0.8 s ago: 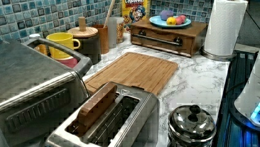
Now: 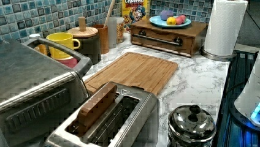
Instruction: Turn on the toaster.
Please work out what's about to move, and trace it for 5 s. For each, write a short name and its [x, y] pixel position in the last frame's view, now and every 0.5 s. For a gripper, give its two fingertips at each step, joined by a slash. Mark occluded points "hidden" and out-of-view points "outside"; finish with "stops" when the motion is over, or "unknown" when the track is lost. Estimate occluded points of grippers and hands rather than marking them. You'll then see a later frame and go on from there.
black robot gripper: outside outside [134, 14]/[156, 0] [139, 23]/[161, 3] [147, 38]/[169, 8] [155, 51]/[175, 13] [155, 61]/[178, 19] [149, 68]/[175, 27] [141, 69]/[167, 28] [137, 71]/[164, 33] [141, 77]/[164, 39]

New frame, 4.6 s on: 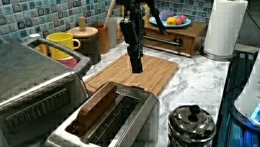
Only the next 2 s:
black robot gripper: [137, 72]/[165, 34] [142, 79]/[164, 41] [147, 85]/[164, 47] [146, 86]/[162, 47] [141, 84]/[159, 43]

